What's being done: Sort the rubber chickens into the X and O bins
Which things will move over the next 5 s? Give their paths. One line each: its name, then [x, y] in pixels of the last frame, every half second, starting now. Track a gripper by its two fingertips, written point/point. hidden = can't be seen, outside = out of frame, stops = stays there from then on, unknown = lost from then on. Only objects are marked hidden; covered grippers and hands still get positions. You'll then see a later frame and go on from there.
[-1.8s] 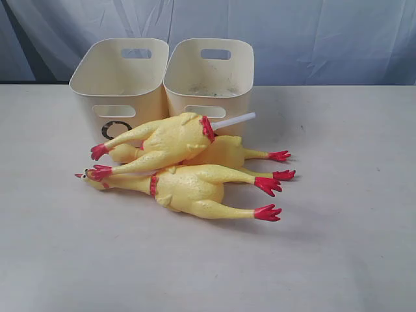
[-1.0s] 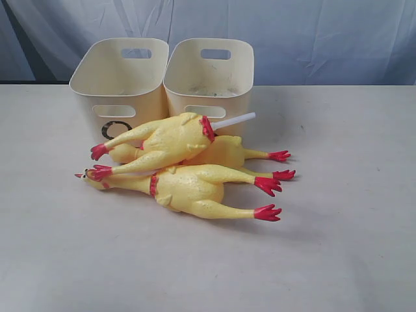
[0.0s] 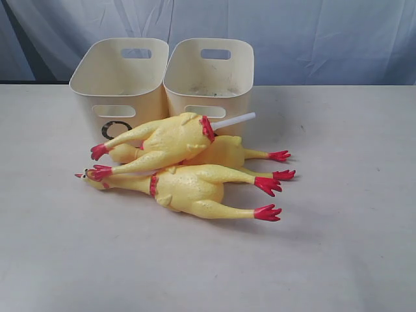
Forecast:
robot's left gripper: outside outside outside outside outside outside [19, 126]/[19, 126] [67, 124]/[67, 124] [98, 134]/[98, 134] stops

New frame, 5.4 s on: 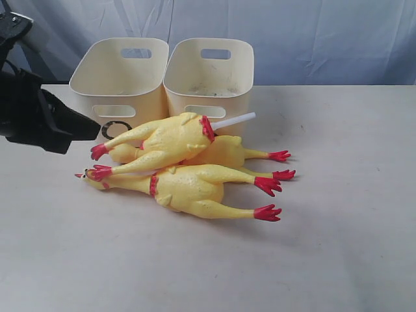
robot's right gripper: outside outside outside [394, 56]/[394, 56] [273, 83]/[273, 83] [217, 110]/[217, 110] [216, 108]/[216, 108] [214, 108]/[214, 108] [193, 99]/[227, 102] [187, 122]/[217, 127] [183, 118]/[213, 123]

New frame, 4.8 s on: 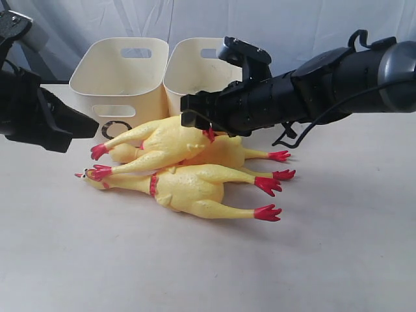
headless rubber chicken body: [162, 143] [162, 143] [162, 143] [161, 145] [159, 148] [156, 137] [151, 106] [173, 59] [234, 18] [231, 39] [217, 65]
whole yellow rubber chicken: [186, 190] [186, 190] [186, 190] [185, 193] [184, 196] [176, 209] [159, 234] [158, 238] stops
robot's right gripper: [183, 120]/[213, 125] [184, 116]/[214, 122] [179, 116]/[207, 123] [177, 123]/[202, 129] [181, 126]/[196, 129] [182, 128]/[191, 130] [179, 89]/[189, 91] [200, 34]/[210, 36] outside [239, 26]/[249, 21] [223, 54]/[230, 46]

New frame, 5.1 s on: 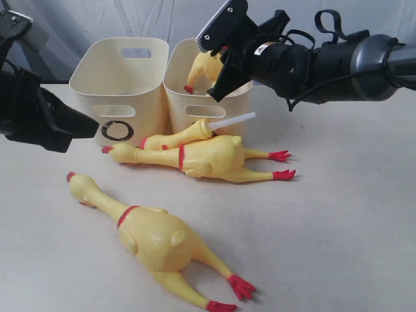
headless rubber chicken body: [214, 70] [218, 90] stops
robot's right gripper: [222, 54]/[229, 46] [214, 67]/[233, 42] [218, 40]/[226, 31] [212, 123]/[212, 123] [239, 156]/[239, 156] [270, 146]/[270, 146] [275, 131]/[275, 131] [276, 117]/[276, 117] [259, 132]/[259, 132] [260, 104]/[270, 124] [256, 101]/[265, 121]

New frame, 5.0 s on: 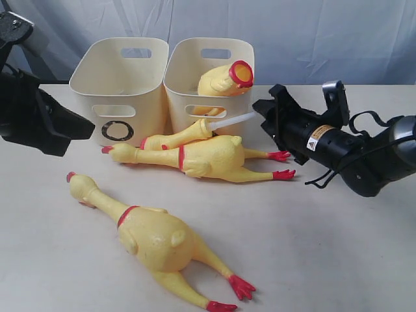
rubber chicken head with white tube: [188, 135] [188, 135] [188, 135] [188, 135] [188, 135] [188, 135] [186, 134] [182, 132] [167, 120] [163, 86] [163, 50]
robot's right gripper: [256, 103]/[264, 123] [251, 110]/[256, 130] [247, 104]/[250, 121] [248, 113]/[250, 123] [247, 110]/[249, 120] [247, 112]/[249, 119] [246, 110]/[247, 115] [240, 106]/[241, 112] [233, 85]/[234, 91] [228, 61]/[229, 67] [249, 13]/[248, 21]

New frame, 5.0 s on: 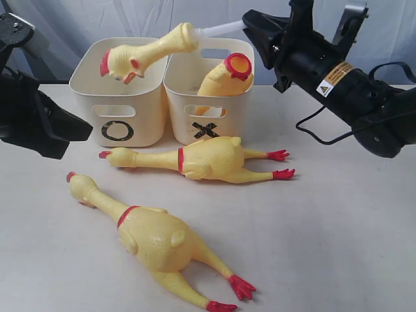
rubber chicken head with white tube: [160, 51] [203, 34] [221, 19] [202, 63] [198, 96] [197, 105] stops
robot's left gripper: [90, 133]/[90, 133] [90, 133]/[90, 133] [90, 133]/[90, 133] [89, 133]/[89, 133] [89, 133]/[89, 133] [89, 133]/[89, 133] [89, 133]/[89, 133] [90, 130]/[90, 130] [96, 145]/[96, 145] [119, 156]/[119, 156] [115, 153]/[115, 153]
robot's right gripper: [246, 16]/[245, 24] [275, 2]/[276, 8] outside [220, 16]/[226, 16] [199, 30]/[217, 23] [208, 2]/outside outside [281, 16]/[282, 16] [323, 35]/[323, 35] [366, 55]/[366, 55] [389, 85]/[389, 85]

